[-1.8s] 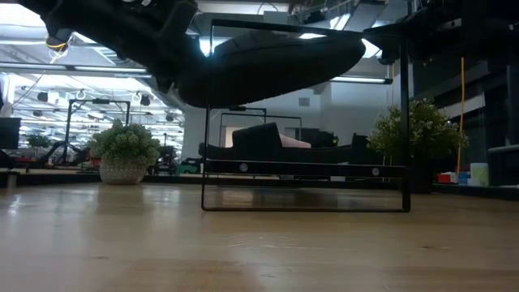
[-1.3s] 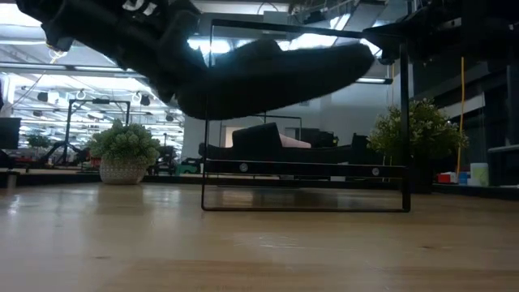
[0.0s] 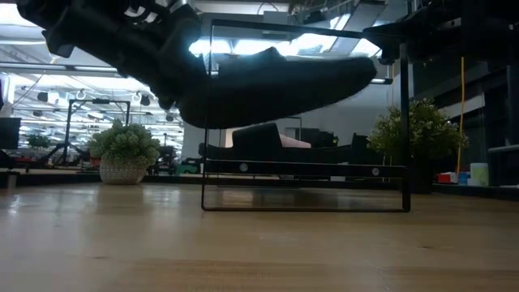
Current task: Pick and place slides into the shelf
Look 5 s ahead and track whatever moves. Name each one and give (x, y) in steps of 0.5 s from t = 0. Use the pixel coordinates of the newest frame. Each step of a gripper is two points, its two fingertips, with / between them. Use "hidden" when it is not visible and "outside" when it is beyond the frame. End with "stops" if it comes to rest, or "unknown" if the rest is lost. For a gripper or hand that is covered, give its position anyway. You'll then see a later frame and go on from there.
black slide sandal: (275, 89) (279, 102) (283, 114) (283, 113) (283, 114) (283, 116) (286, 117) (287, 127) (290, 140) stops
robot's left gripper: (235, 106)/(235, 106) (241, 116)/(241, 116) (244, 129)/(244, 129) (244, 128)/(244, 128) (244, 128)/(244, 128) (243, 130)/(243, 130) (245, 128)/(245, 128) (243, 133)/(243, 133) stops

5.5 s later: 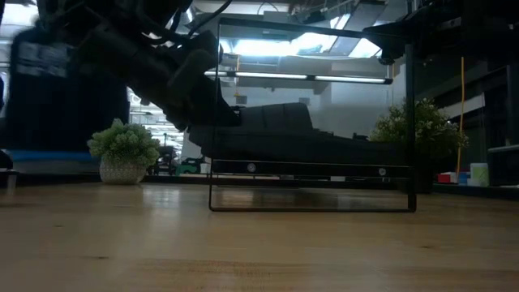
robot's left gripper: (244, 138)/(250, 136) (244, 137)/(250, 135) (244, 136)/(250, 135) (243, 141)/(247, 140) (229, 134)/(230, 132) (206, 104)/(207, 102) (179, 80)/(179, 80) (152, 76)/(152, 76) (145, 88)/(145, 88) (150, 78)/(150, 78) (149, 87)/(149, 87)
robot's right gripper: (363, 38)/(362, 38) (363, 38)/(362, 38) (363, 38)/(362, 38) (363, 38)/(362, 38) (363, 38)/(362, 38) (363, 38)/(363, 38) (364, 47)/(363, 47) (367, 61)/(366, 61) (366, 57)/(365, 58) (374, 20)/(373, 21) (396, 6)/(395, 7)

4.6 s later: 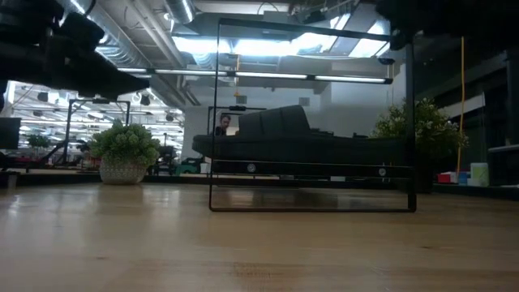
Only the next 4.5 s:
robot's right gripper: (377, 13)/(376, 14) (397, 16)/(396, 17) (407, 45)/(405, 46) (406, 62)/(405, 63) (410, 78)/(409, 78) (426, 67)/(425, 68) stops

